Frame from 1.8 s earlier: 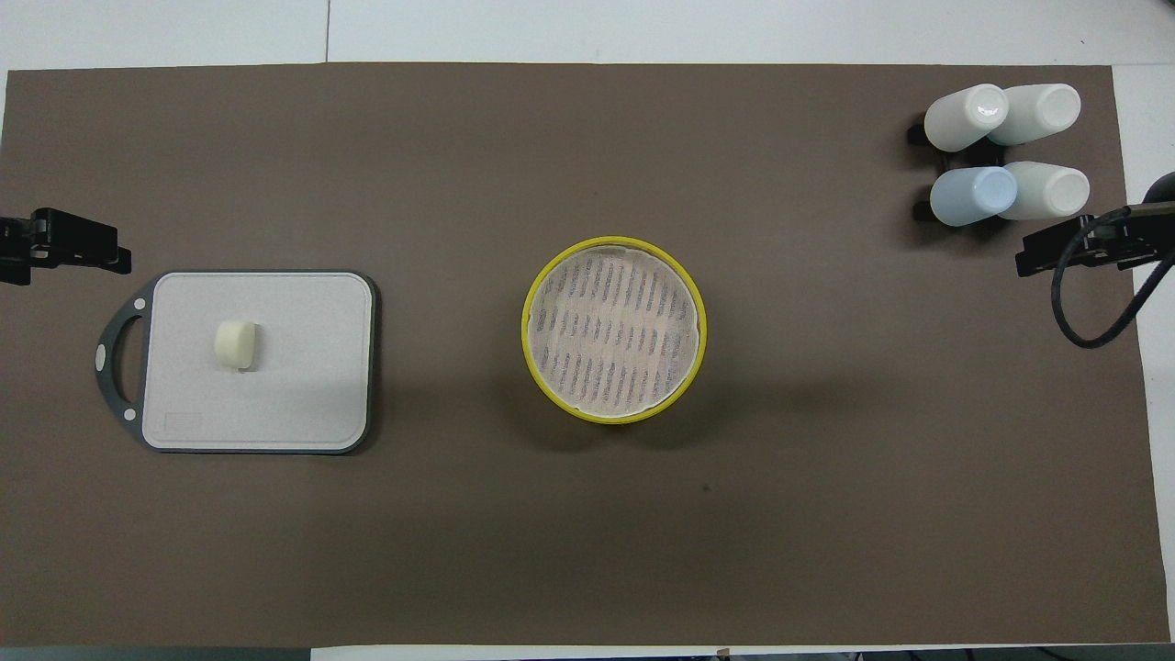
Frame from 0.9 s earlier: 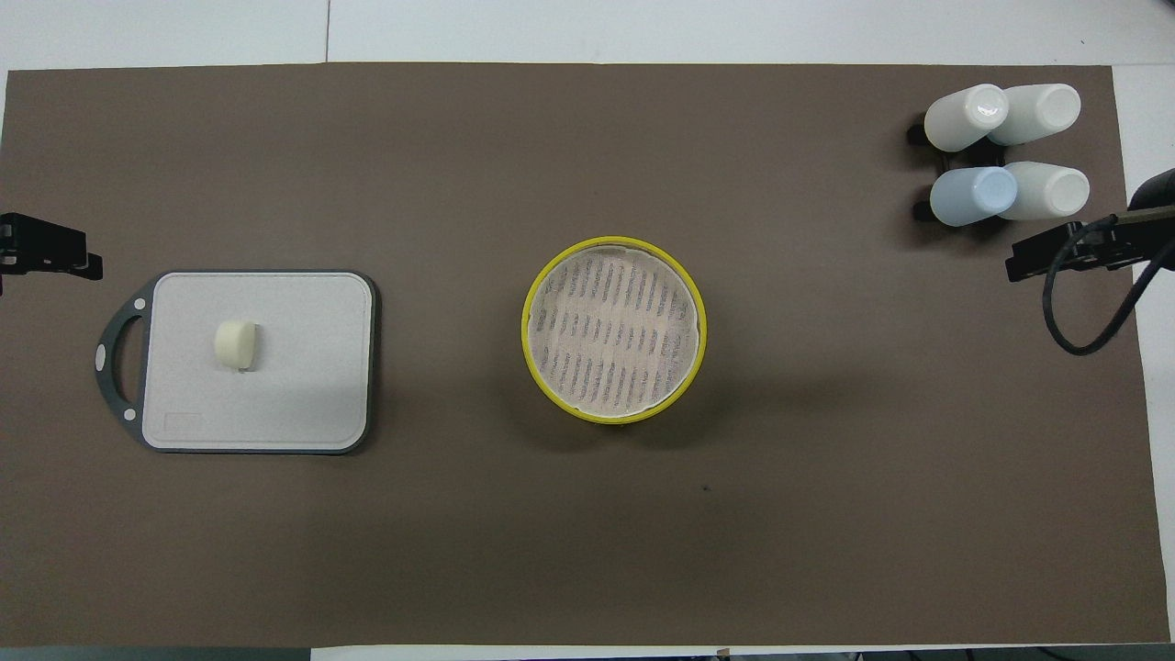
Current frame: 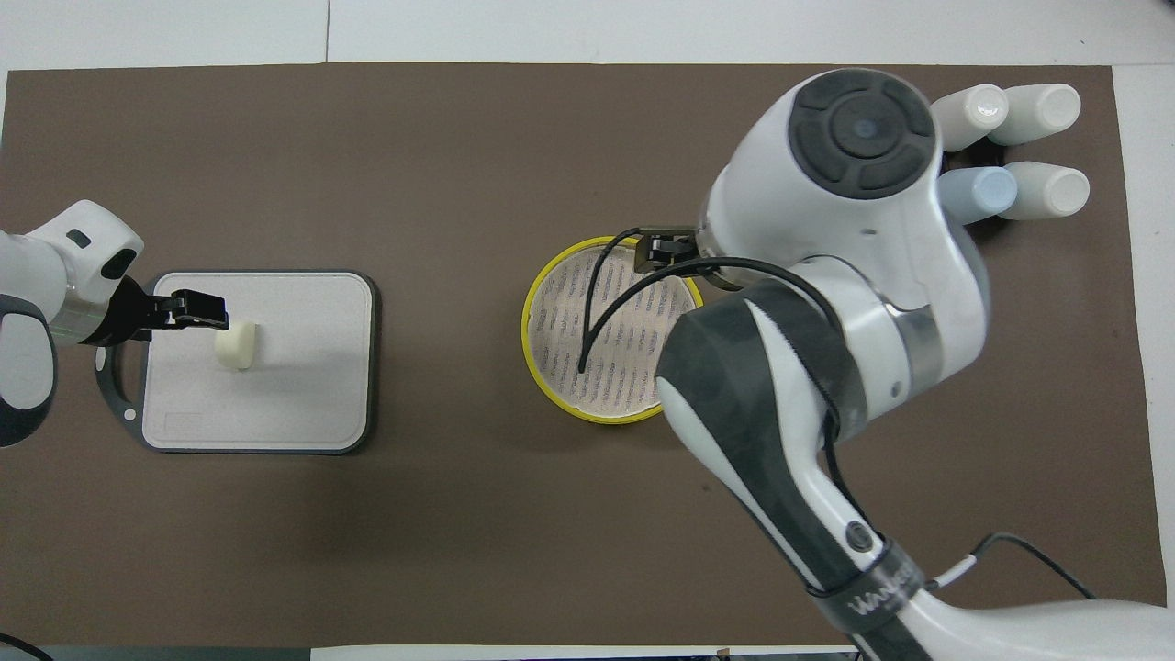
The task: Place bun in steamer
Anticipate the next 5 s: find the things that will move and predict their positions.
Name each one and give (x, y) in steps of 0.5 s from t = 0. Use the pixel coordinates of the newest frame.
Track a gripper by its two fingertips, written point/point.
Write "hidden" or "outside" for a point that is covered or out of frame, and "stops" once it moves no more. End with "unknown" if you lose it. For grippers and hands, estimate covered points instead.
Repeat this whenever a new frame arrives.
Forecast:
small white bun: (235, 343) (235, 343) (235, 343) (235, 343) (235, 343) (235, 343) (231, 341) (248, 311) (364, 284) (542, 294) hidden
yellow-rimmed translucent steamer lid: (613, 330) (613, 330) (613, 330) (613, 330) (613, 330) (614, 327) (658, 294) hidden (971, 162) (986, 173) (991, 185)
robot's left gripper: (218, 318)/(146, 329) (245, 334)/(177, 341) (246, 327)/(180, 330) (258, 329)/(195, 331) (259, 337)/(204, 339) (252, 338)/(219, 340) (247, 336)/(220, 338) (244, 300)/(215, 304) (396, 257)/(366, 269) (561, 274)/(532, 288) (609, 300)/(582, 312)
robot's right gripper: (749, 277)/(665, 271) (605, 299)/(527, 287) (550, 304)/(476, 297) (553, 313)/(487, 306) (539, 342)/(503, 339) (532, 336)/(525, 336) (563, 300)/(555, 300) (753, 199)/(745, 200) (849, 187)/(840, 189) (891, 193)/(883, 195) (892, 205)/(884, 207)

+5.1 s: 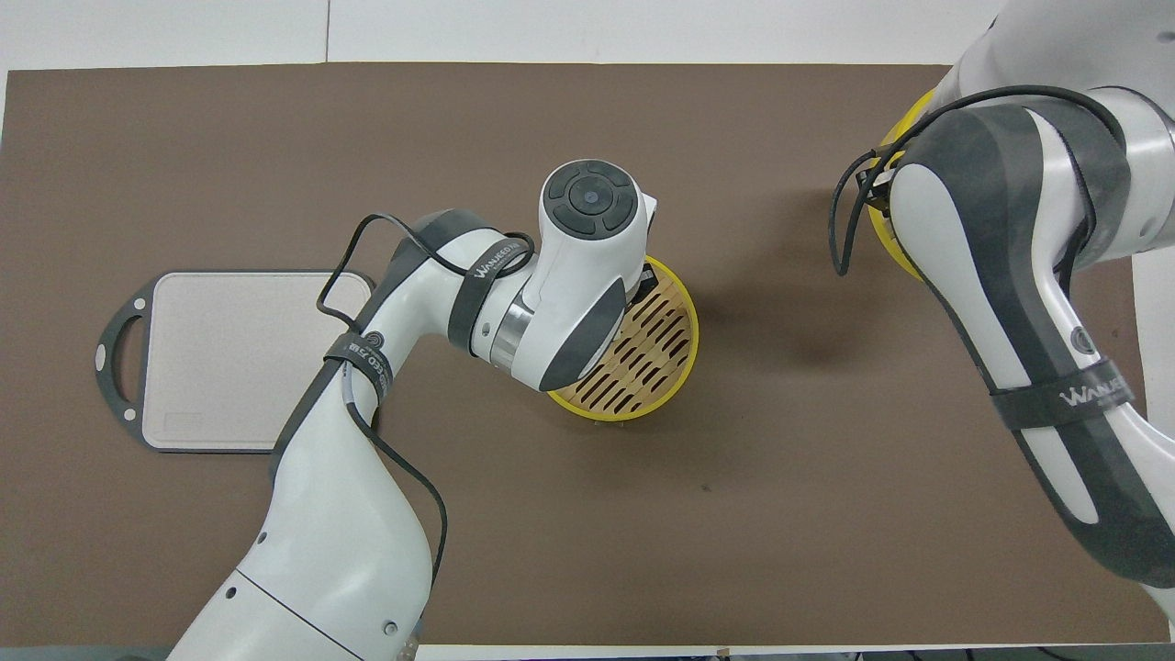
yellow-rimmed translucent steamer lid: (991, 187) (990, 194) (988, 190) hidden hidden hidden (622, 311) (605, 315) (608, 317) (610, 321) (611, 327)
robot's left gripper: (612, 311)/(585, 322) (627, 333)/(597, 344) (633, 328)/(578, 350) (565, 260)/(500, 297) (316, 203)/(242, 245) (143, 246)/(55, 274) (86, 277)/outside (112, 300)/(21, 316) (119, 307)/(27, 321) (122, 296)/(30, 309) (114, 296)/(21, 311)
robot's right gripper: (892, 207)/(884, 209) (886, 213)/(878, 215) (884, 208)/(876, 210) (845, 214)/(837, 215) (724, 252)/(716, 251) (588, 302)/(580, 302) (536, 309)/(528, 308) (520, 311)/(512, 311) (526, 312)/(519, 312) (528, 321)/(521, 321) (526, 334)/(519, 334)

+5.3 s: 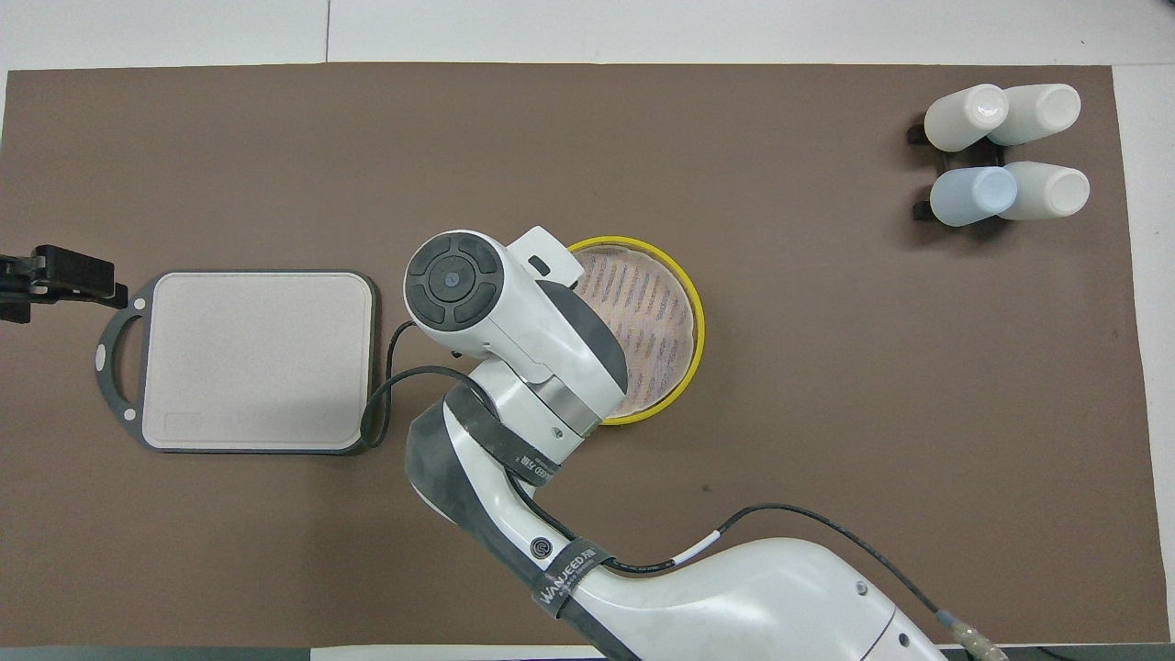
robot's right gripper: (527, 337)/(521, 337) (540, 333)/(509, 333) (658, 255)/(574, 255) (917, 209)/(821, 228) (1050, 236)/(953, 255) (1109, 257)/(1010, 262) (1107, 247)/(1009, 247) (1105, 268)/(1008, 267) (1107, 267)/(1012, 271) (1109, 257)/(1014, 261) (1111, 256)/(1015, 261)

